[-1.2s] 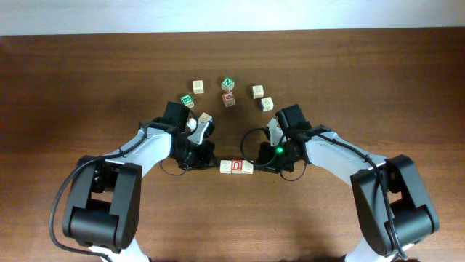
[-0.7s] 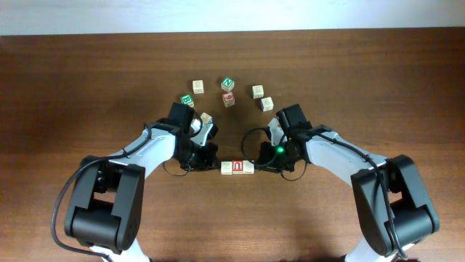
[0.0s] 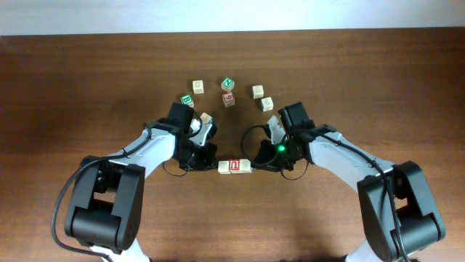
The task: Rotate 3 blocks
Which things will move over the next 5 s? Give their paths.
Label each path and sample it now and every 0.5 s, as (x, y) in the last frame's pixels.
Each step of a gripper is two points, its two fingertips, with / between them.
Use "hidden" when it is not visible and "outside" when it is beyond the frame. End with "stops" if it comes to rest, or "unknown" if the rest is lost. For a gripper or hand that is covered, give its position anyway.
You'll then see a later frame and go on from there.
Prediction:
red U wooden block: (235, 166) (230, 165) (225, 164) (226, 170) stops
blue-faced wooden block: (246, 166) (239, 163) (232, 161) (227, 167) (227, 163) stops
robot's left gripper: (219, 166)/(219, 166) (214, 165)/(214, 165) (213, 165)/(213, 165) (221, 167)/(221, 167) (198, 134)/(198, 134) (126, 92)/(170, 92) (126, 92)/(170, 92) (126, 93)/(169, 93) (126, 93)/(169, 93) (126, 93)/(169, 93) (115, 95)/(162, 99)
robot's right gripper: (252, 165)/(252, 165) (241, 160)/(241, 160) (235, 159)/(235, 159) (226, 161)/(226, 161) (228, 145)/(233, 145) (325, 125)/(368, 127) (358, 156)/(410, 161) (345, 147)/(388, 145) (330, 163)/(367, 162) stops

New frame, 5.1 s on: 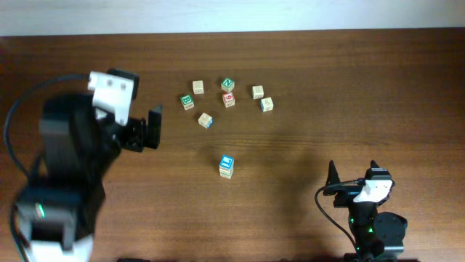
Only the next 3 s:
robot's left gripper: (112, 100)/(159, 110) (117, 157)/(159, 162) (120, 162)/(161, 167) stops

